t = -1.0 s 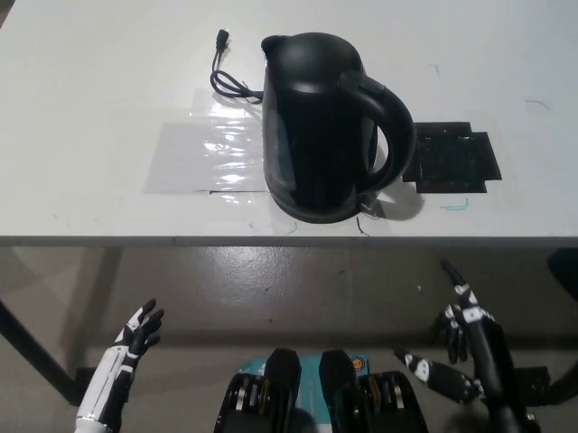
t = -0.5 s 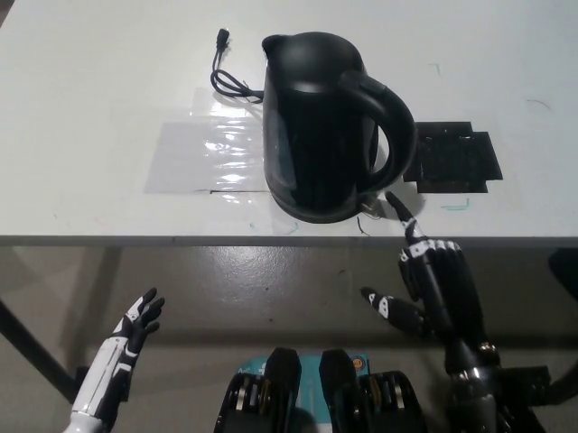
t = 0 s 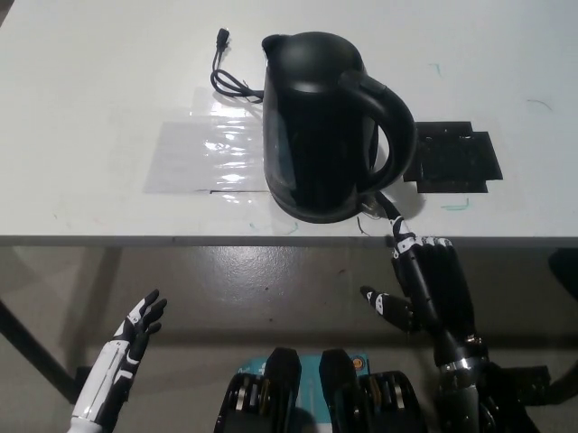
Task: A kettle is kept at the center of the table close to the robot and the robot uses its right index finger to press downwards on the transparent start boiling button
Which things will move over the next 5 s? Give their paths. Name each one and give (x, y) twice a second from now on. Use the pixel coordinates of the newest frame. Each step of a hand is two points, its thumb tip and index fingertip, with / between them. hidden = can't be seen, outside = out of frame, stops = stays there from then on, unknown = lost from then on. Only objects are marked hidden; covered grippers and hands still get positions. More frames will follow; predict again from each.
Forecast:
black electric kettle: (327, 128) (327, 128) (327, 128) (328, 127) (329, 127) (330, 127) (330, 127) (330, 127) (325, 128) (317, 128) (313, 128)
left robot hand: (145, 334)/(157, 291) (145, 334)/(157, 290) (145, 332)/(157, 289) (146, 330)/(158, 287) (146, 327)/(159, 282) (147, 323)/(160, 277) (148, 321)/(161, 275) (149, 319)/(163, 273) (150, 316)/(164, 269) stops
right robot hand: (362, 290)/(377, 194) (369, 299)/(380, 205) (372, 290)/(383, 198) (371, 282)/(380, 190) (367, 281)/(374, 190) (370, 284)/(372, 192) (375, 283)/(380, 193) (376, 277)/(383, 189) (372, 272)/(379, 186) (366, 272)/(369, 187) (363, 277)/(360, 189)

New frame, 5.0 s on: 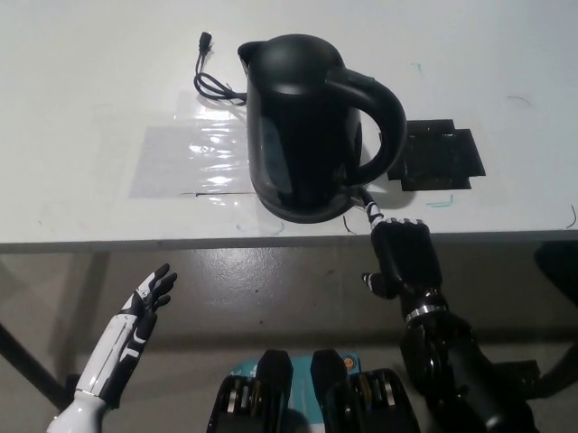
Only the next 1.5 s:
right robot hand: (363, 277)/(360, 189) (368, 287)/(363, 197) (366, 296)/(375, 197) (382, 334)/(400, 226)

